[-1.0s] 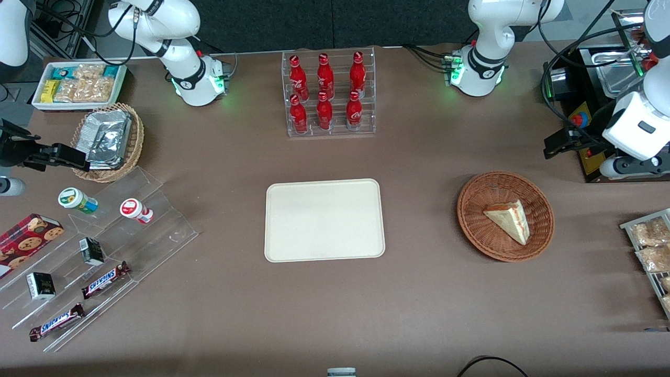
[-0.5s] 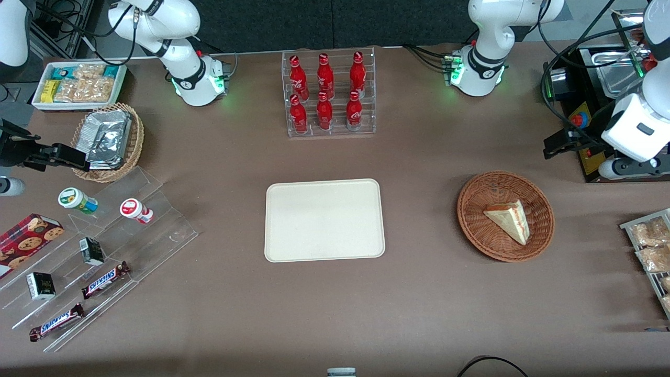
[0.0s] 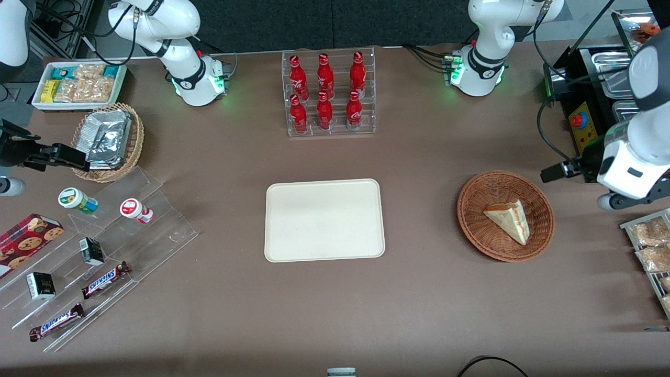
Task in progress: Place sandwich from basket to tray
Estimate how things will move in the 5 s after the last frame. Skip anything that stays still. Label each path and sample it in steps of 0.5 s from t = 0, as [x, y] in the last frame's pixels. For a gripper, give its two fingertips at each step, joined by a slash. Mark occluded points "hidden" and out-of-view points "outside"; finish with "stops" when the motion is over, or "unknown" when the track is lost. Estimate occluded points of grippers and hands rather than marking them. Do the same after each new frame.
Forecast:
triangular sandwich: [510, 221] [510, 221] [510, 221] [510, 221] [510, 221] [510, 221] [498, 219] [474, 215] [449, 212] [401, 210] [352, 209]
gripper: [545, 179]/[581, 168] [533, 200]/[561, 183] [518, 207]/[539, 188] [512, 209]/[528, 188] [510, 212]/[524, 191] [507, 215]/[521, 194] [508, 216]/[514, 207] [504, 213]/[506, 209] [449, 196]/[454, 194] [386, 185]/[391, 183] [345, 191]/[350, 190]

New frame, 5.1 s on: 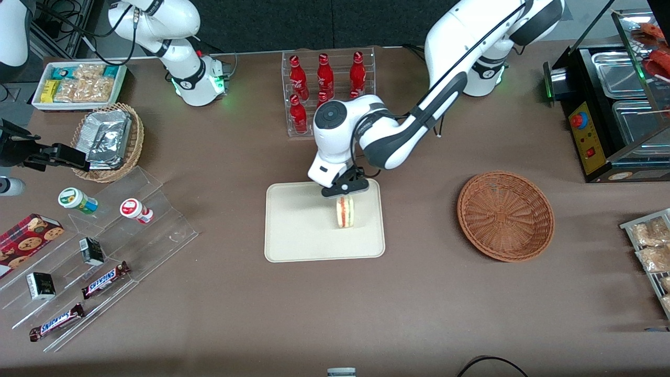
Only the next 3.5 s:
triangular sandwich: [344, 208] [339, 212] [334, 216] stops
gripper: [342, 191]/[347, 190] [332, 196]/[337, 196] [329, 202]/[337, 200] [324, 206]/[351, 198] [382, 201]/[412, 182] [450, 169]/[486, 149] [511, 147]/[552, 133] [568, 118]/[612, 113]

